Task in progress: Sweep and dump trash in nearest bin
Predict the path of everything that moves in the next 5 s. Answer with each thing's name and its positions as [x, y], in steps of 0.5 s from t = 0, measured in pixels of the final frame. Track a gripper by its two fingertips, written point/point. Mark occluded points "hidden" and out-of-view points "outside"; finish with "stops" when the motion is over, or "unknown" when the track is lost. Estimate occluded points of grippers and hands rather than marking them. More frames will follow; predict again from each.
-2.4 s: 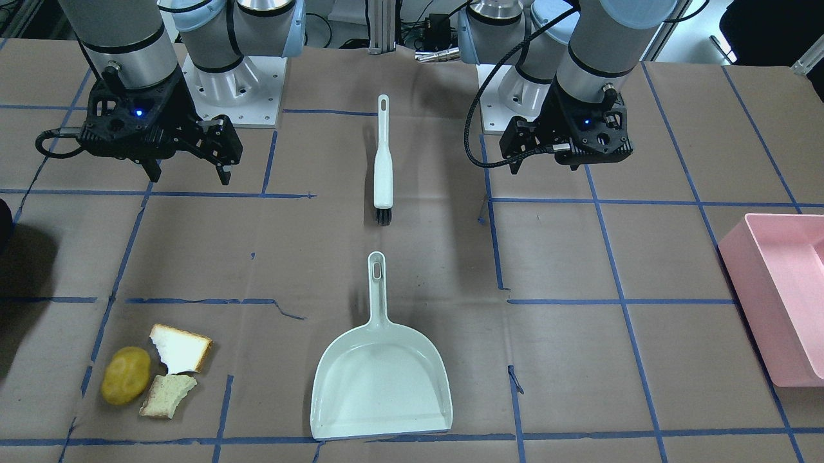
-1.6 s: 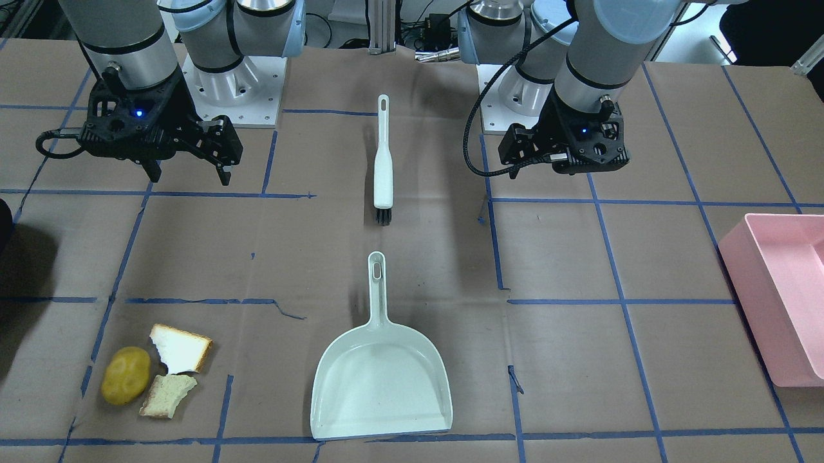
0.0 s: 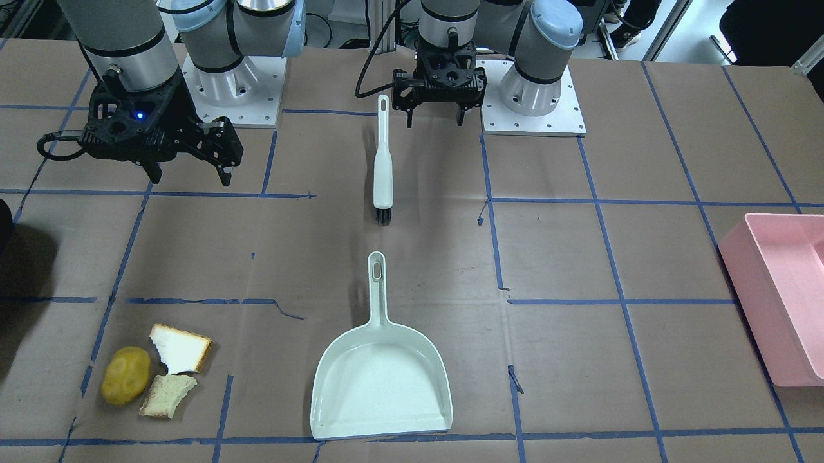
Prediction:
robot's left gripper: [457, 124]/[411, 126] [434, 126]/[390, 126] [425, 128]/[382, 126] [411, 124]/[369, 121] [408, 120]/[370, 118] [402, 124]/[363, 120] [398, 129]/[358, 124] [404, 129]/[365, 126] [403, 129]/[368, 128] stops

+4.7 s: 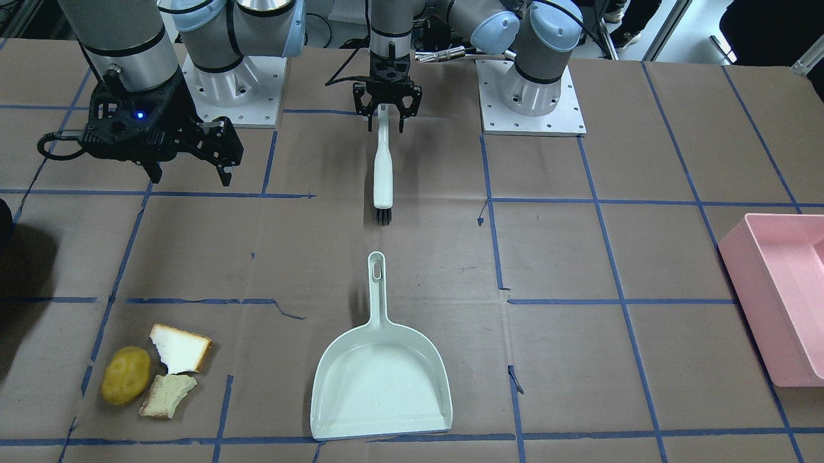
white hand brush with black bristles: [382, 166] [382, 166] [382, 166] [381, 162] [380, 158] [409, 170] [448, 187] [488, 209] [519, 232] [535, 249] [542, 257]
robot's left gripper: [400, 131]/[371, 130] [396, 132]/[373, 131] [390, 133]/[379, 132] [383, 126]/[372, 125] [387, 119]/[375, 118] [412, 124]/[400, 124] [452, 140]/[440, 139] [500, 156]/[487, 155] [537, 180]/[522, 179] [548, 190]/[534, 188] [550, 200]/[535, 199]
robot's right gripper: [226, 183]/[163, 180] [226, 183]/[163, 180] [226, 183]/[163, 180] [226, 183]/[162, 180] [226, 183]/[163, 180] [226, 183]/[163, 181] [226, 184]/[162, 181] [226, 184]/[162, 181] [233, 189]/[169, 187] [266, 208]/[201, 209] [318, 230]/[253, 231]

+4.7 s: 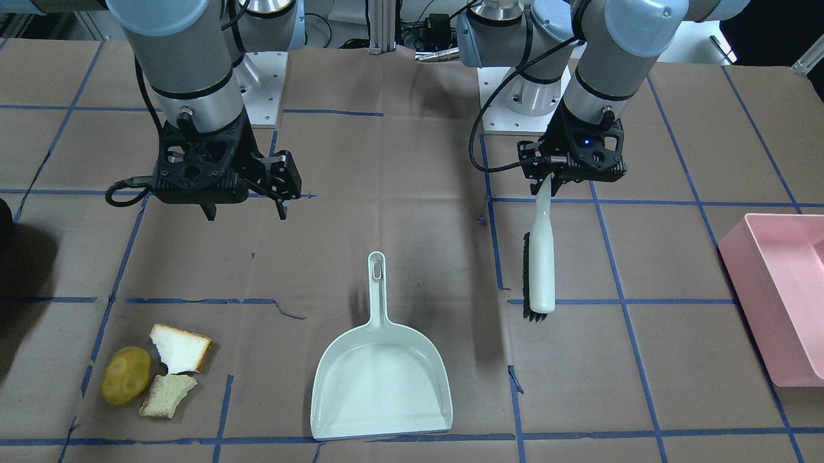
pale green dustpan: [381, 373] [381, 373] [381, 373] [381, 373] [381, 373] [381, 373] [381, 373] [381, 373] [378, 373] [373, 372] [366, 365]
robot's right gripper: [281, 215]/[216, 216] [340, 240]/[276, 241] [397, 261]/[337, 263] [408, 270]/[352, 270] [409, 285]/[355, 284] [403, 304]/[352, 301] [400, 310]/[351, 305] [401, 309]/[353, 304] [396, 310]/[357, 306] [386, 311]/[369, 309] [384, 304]/[366, 302]

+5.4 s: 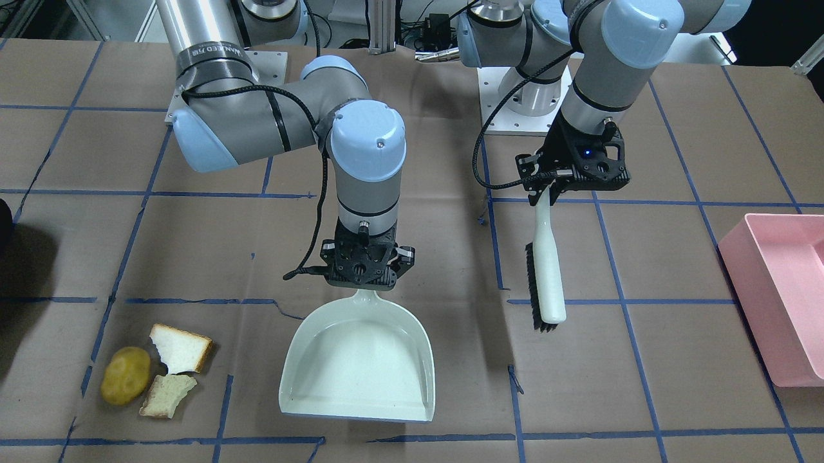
white hand brush with black bristles: [547, 264] [548, 266] [548, 269] [548, 268] [547, 267] [546, 264] [544, 262] [542, 260] [541, 259] [540, 257] [476, 268]
pale green dustpan: [359, 351] [328, 341] [296, 330] [237, 328] [177, 326] [120, 319] [63, 310] [15, 307] [13, 326] [16, 346] [25, 358]
robot's left gripper: [547, 202]/[533, 202] [547, 203]/[532, 203] [548, 206]/[533, 206] [548, 206]/[533, 206] [547, 204]/[533, 204] [547, 204]/[532, 204] [545, 202]/[531, 202] [544, 200]/[529, 200] [543, 199]/[529, 199] [542, 197]/[527, 197] [507, 197]/[493, 197]
robot's right gripper: [377, 286]/[359, 284] [362, 268]/[343, 266] [310, 257]/[289, 258] [235, 246]/[212, 251] [147, 248]/[124, 257] [38, 234]/[15, 248] outside outside outside outside outside

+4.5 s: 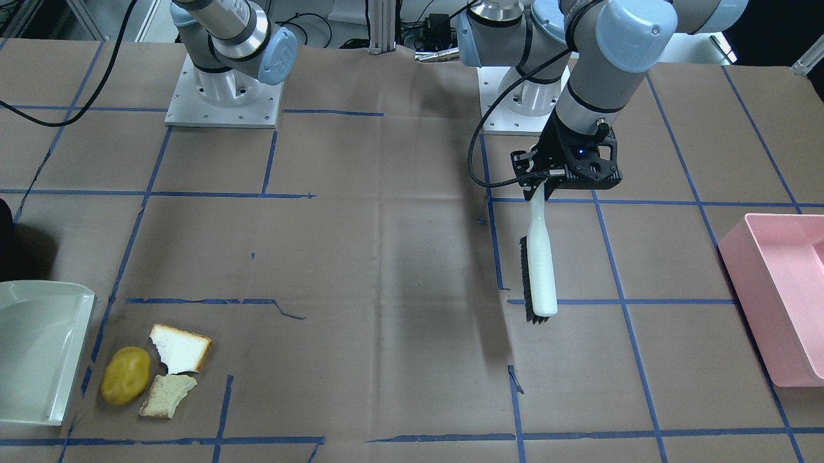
white hand brush with black bristles: [539, 257] [471, 268] [403, 280] [316, 313] [249, 339] [224, 351] [223, 351] [209, 347] [178, 341] [147, 334] [121, 328]
pale green dustpan: [17, 347] [26, 359] [35, 370] [42, 368] [48, 367] stops
yellow potato: [126, 376] [126, 376] [126, 376] [126, 376] [126, 376] [126, 376] [126, 376] [119, 374] [105, 370] [91, 367] [78, 361]
white bread slice with crust: [180, 349] [180, 349] [180, 349] [180, 349] [180, 349] [180, 349] [180, 349] [169, 344] [145, 335] [125, 328] [117, 328]
smaller torn bread piece: [166, 396] [166, 396] [166, 396] [166, 396] [166, 396] [166, 396] [166, 396] [157, 396] [139, 394] [123, 393] [112, 392]
robot's left gripper: [541, 197]/[527, 197] [502, 198]/[488, 198] [417, 218]/[403, 216] [329, 257]/[314, 254] [279, 274]/[265, 271] [254, 288]/[240, 285] [253, 290]/[239, 288] [238, 294]/[223, 292] [206, 284]/[192, 283] [173, 272]/[158, 270] [127, 259]/[112, 256]

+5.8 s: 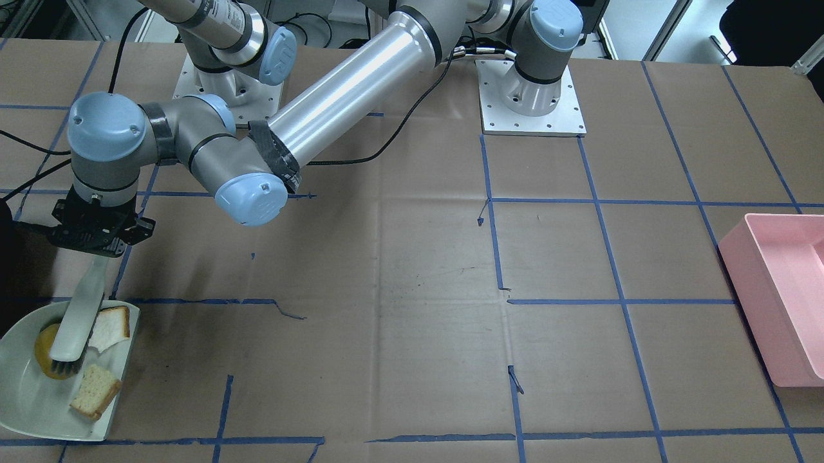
white hand brush with black bristles: [79, 318] [123, 335] [150, 346] [134, 343] [118, 339] [113, 335] [121, 331] [158, 312] [210, 276] [274, 228] [338, 179]
pale green dustpan: [59, 368] [63, 369] [66, 369] [69, 369] [72, 368] [76, 368] stops
yellow potato: [58, 351] [65, 352] [67, 354] [58, 358] [50, 363] [48, 366] [55, 366] stops
smaller torn bread piece: [95, 391] [101, 392] [103, 394] [94, 397] [85, 400] [78, 402] [75, 405] stops
robot's left gripper: [114, 250]/[97, 247] [150, 273]/[133, 271] [177, 282]/[161, 282] [178, 286]/[162, 286] [155, 276]/[139, 275] [133, 267]/[117, 265] [144, 266]/[128, 263] [181, 250]/[165, 248] [232, 220]/[217, 219] [292, 172]/[278, 171] [348, 126]/[335, 125]
robot's right gripper: outside outside outside outside outside outside [10, 355]/[0, 374] [11, 356]/[2, 375] [14, 354]/[5, 373] [17, 353]/[8, 372] [8, 351]/outside

